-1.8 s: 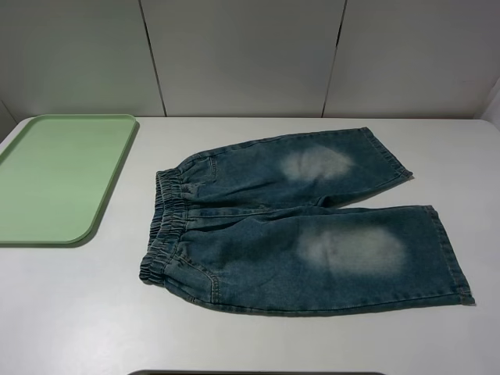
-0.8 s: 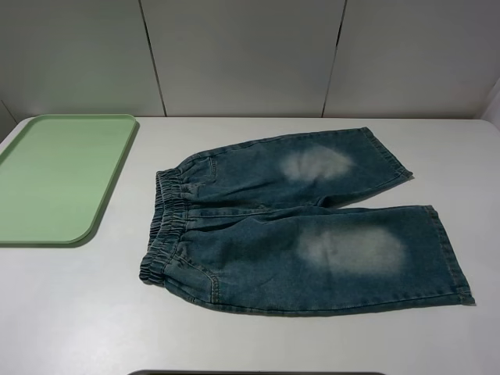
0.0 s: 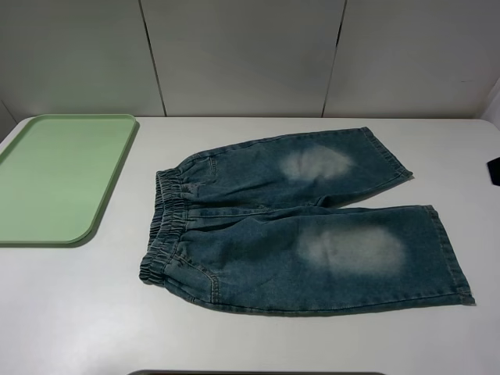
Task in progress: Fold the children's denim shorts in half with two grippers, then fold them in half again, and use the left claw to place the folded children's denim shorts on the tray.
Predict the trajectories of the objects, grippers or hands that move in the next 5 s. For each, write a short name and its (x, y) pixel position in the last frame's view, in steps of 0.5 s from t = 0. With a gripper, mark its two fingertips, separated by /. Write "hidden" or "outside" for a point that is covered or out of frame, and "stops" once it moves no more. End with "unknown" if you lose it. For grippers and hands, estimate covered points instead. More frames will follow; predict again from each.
left gripper: outside (45, 350)/(48, 205) (58, 351)/(68, 210) (89, 333)/(97, 199) (100, 325)/(105, 193) (115, 325)/(120, 199) (132, 325)/(138, 208) (149, 326)/(156, 216) (166, 321)/(171, 224) (183, 315)/(186, 233) (191, 306)/(192, 249)
right gripper: outside (393, 246)/(411, 167) (383, 284)/(377, 190) (419, 304)/(406, 213) (438, 327)/(425, 236) (440, 334)/(422, 243) (439, 338)/(417, 247) (437, 342)/(411, 252) (437, 342)/(411, 252) (437, 342)/(411, 252) (433, 333)/(412, 259)

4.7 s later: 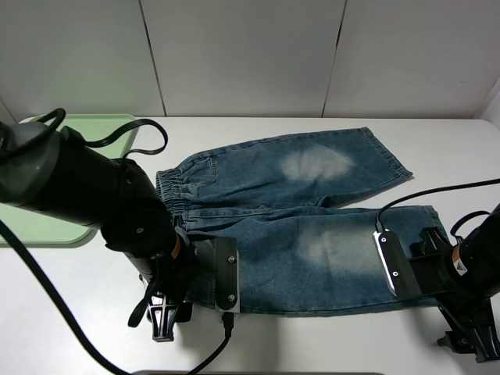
children's denim shorts: (300, 226) (300, 225) (300, 225) (300, 221) (300, 214) (298, 199) (295, 190) (290, 187) (285, 184) (279, 179) (274, 174)
left gripper: (190, 313)/(193, 237) (191, 302)/(192, 256) (190, 292)/(190, 273) (187, 281)/(187, 274) (180, 267)/(180, 261) (165, 245)/(166, 239) (163, 207)/(162, 201) (164, 189)/(163, 183) (165, 174)/(164, 168) (166, 163)/(164, 157) (167, 159)/(165, 153)
right gripper: (437, 342)/(411, 252) (429, 324)/(412, 266) (420, 304)/(413, 281) (422, 288)/(421, 282) (433, 272)/(432, 265) (422, 210)/(422, 204) (396, 156)/(396, 149) (392, 147)/(391, 141) (391, 140)/(390, 135) (390, 133)/(389, 128) (383, 126)/(382, 120)

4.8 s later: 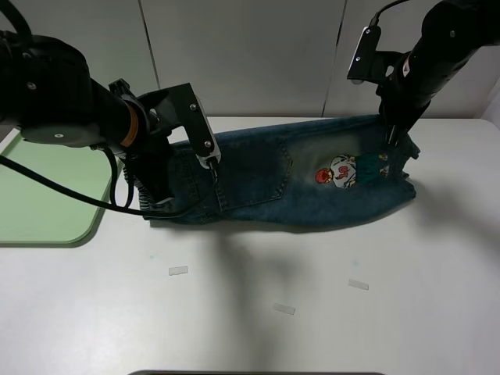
children's denim shorts: (275, 174) (273, 174) (271, 172) (267, 172) (265, 175) stops
left gripper: (166, 157)/(164, 151) (168, 162)/(166, 156) (167, 164)/(164, 158) (158, 174)/(157, 160) (148, 186)/(153, 168) (130, 192)/(143, 171) (75, 180)/(91, 154) outside outside outside outside
right gripper: (387, 127)/(386, 121) (377, 125)/(376, 119) (367, 124)/(366, 118) (371, 130)/(368, 118) (379, 136)/(370, 123) (380, 136)/(366, 125) (356, 129)/(353, 116) (328, 150)/(374, 128) (331, 158)/(377, 135) (334, 163)/(380, 140) (339, 157)/(384, 136)

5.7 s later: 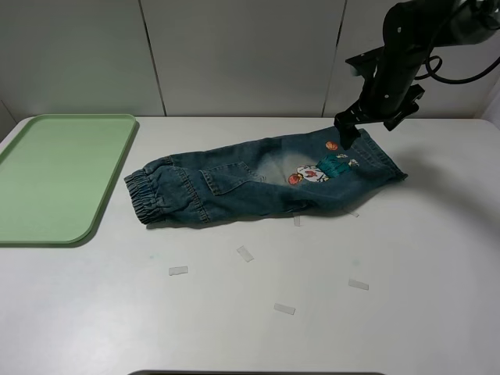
children's denim shorts: (263, 177) (263, 177) (264, 177) (270, 177) (282, 175) (288, 175) (288, 175) (288, 175) (289, 175) (290, 175) (305, 172)
right gripper: (346, 148)/(389, 130) (354, 158)/(395, 141) (358, 164)/(391, 151) (365, 162)/(385, 155) (374, 159)/(382, 157) (379, 159)/(394, 154) (380, 163)/(420, 150) (394, 164)/(434, 157) (393, 164)/(426, 158) (397, 162)/(409, 160) (412, 150)/(418, 149)

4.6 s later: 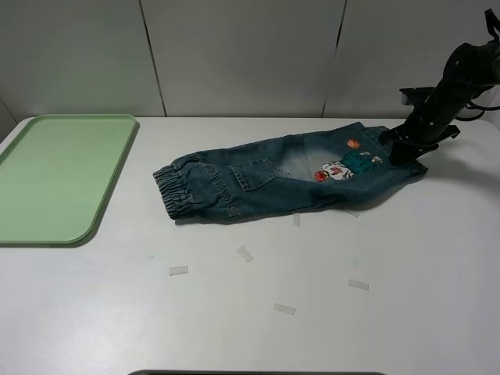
children's denim shorts: (290, 175) (311, 171) (332, 167) (353, 163) (374, 156) (396, 150) (389, 157) (366, 165) (344, 173) (340, 179) (340, 179)
right gripper: (398, 161)/(405, 160) (417, 146)/(424, 144) (436, 130)/(443, 129) (455, 115)/(462, 113) (470, 98)/(477, 96) (485, 81)/(491, 80) (443, 99)/(449, 97) (383, 121)/(389, 120) (327, 140)/(340, 136) (291, 160)/(341, 140) (304, 165)/(356, 141)

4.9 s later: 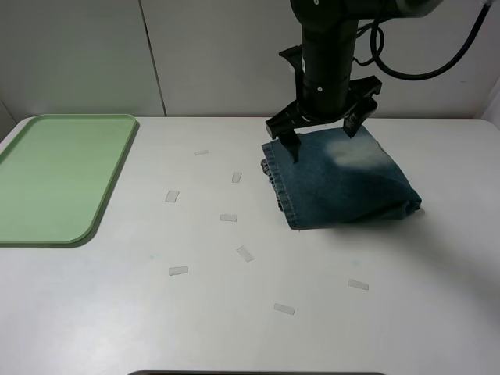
right gripper: (296, 162)/(350, 137) (344, 181)/(388, 165) (391, 201)/(426, 193) outside outside outside outside outside outside outside outside

